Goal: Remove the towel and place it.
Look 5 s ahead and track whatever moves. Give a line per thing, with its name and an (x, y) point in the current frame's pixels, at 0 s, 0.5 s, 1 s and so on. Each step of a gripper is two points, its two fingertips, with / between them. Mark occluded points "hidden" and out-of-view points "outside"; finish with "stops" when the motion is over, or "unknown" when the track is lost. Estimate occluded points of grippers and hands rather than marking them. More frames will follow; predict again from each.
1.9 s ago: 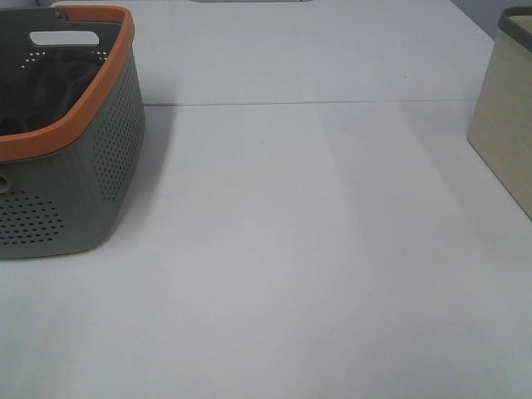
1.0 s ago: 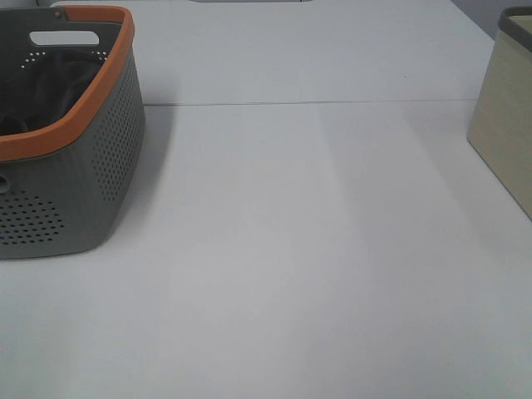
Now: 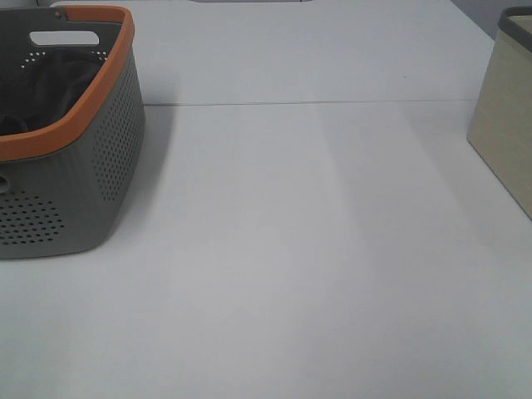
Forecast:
left gripper: outside outside outside outside outside outside outside (0, 125)/(17, 133) (1, 130)/(15, 137) (3, 139)/(12, 143) (4, 145)/(10, 147)

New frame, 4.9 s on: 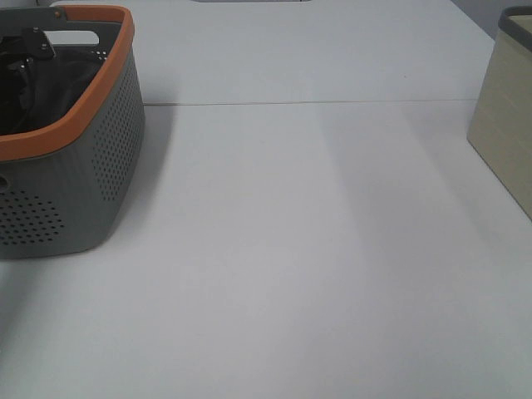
dark grey towel: (42, 98) (38, 92) (35, 86) (33, 67) (32, 63) (58, 50) (88, 35) (204, 39) (269, 71) (272, 72) (276, 74)
right gripper: outside outside outside outside outside outside (510, 140)/(530, 166) (453, 70)/(527, 93) (394, 25)/(449, 52) (337, 26)/(385, 49) (279, 28)/(321, 47)

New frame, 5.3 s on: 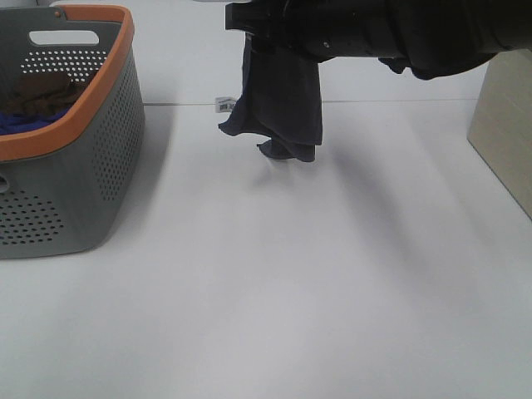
dark grey towel: (278, 75) (263, 74) (266, 74) (267, 73) (269, 73) (272, 74) (275, 74) (278, 74) (283, 68) (293, 66) (272, 72)
right gripper: (241, 29)/(278, 46) (226, 57)/(264, 71) (224, 61)/(263, 76) (228, 49)/(266, 64) (219, 44)/(262, 55) (224, 56)/(264, 63) (231, 71)/(267, 73) (237, 82)/(270, 81) (248, 40)/(267, 45) (261, 20)/(272, 25) (254, 29)/(262, 35)

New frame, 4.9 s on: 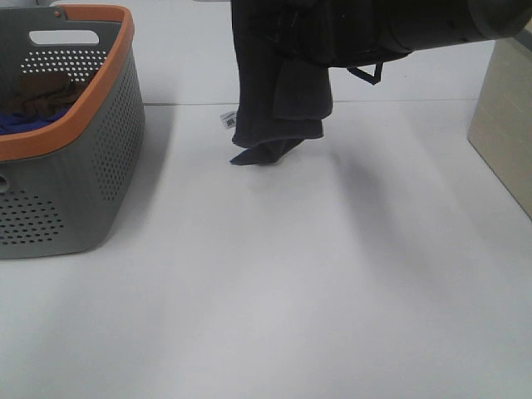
dark grey towel: (276, 71) (246, 78) (244, 83) (243, 82) (245, 85) (236, 88) (227, 96) (231, 100) (264, 118) (280, 113) (287, 87)
right gripper: (256, 29)/(264, 35) (242, 27)/(249, 33) (236, 73)/(241, 79) (241, 123)/(245, 128) (244, 125)/(248, 130) (252, 130)/(256, 135) (246, 148)/(251, 154) (258, 202)/(262, 209) (303, 225)/(308, 230) (339, 205)/(344, 210) outside

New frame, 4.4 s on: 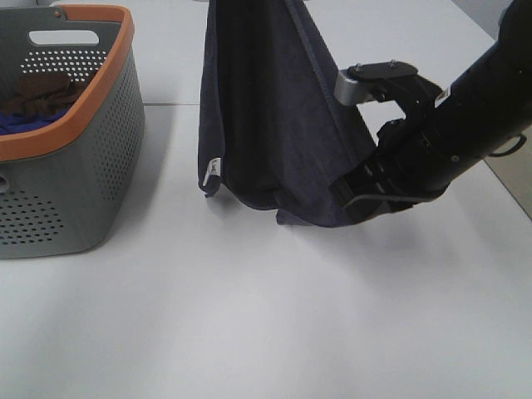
dark grey towel: (278, 118) (286, 92) (293, 66) (296, 45) (289, 61) (288, 115) (298, 142) (305, 169) (318, 185) (322, 187) (308, 190)
left gripper: outside outside outside outside outside (233, 75)/(239, 77) (235, 129)/(241, 130) (225, 194)/(230, 196) (208, 195)/(239, 209) (192, 158)/(253, 175) (199, 123)/(262, 144)
right gripper: (339, 205)/(344, 210) outside outside outside (360, 49)/(364, 53) (367, 134)/(373, 138) (388, 181)/(395, 182) (406, 214)/(414, 213) (382, 231)/(436, 230) (391, 167)/(450, 167) (415, 108)/(480, 108)

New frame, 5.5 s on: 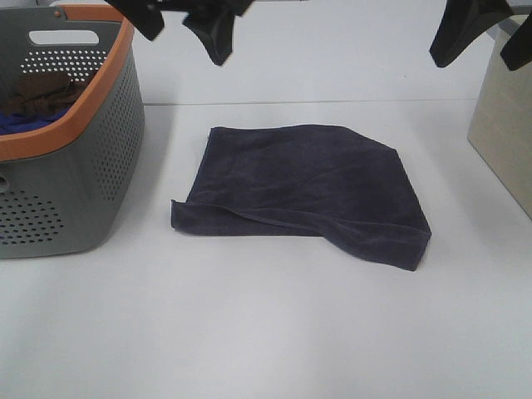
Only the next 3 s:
left gripper: (151, 40)/(219, 66) (0, 12)/(41, 36) outside outside outside outside outside

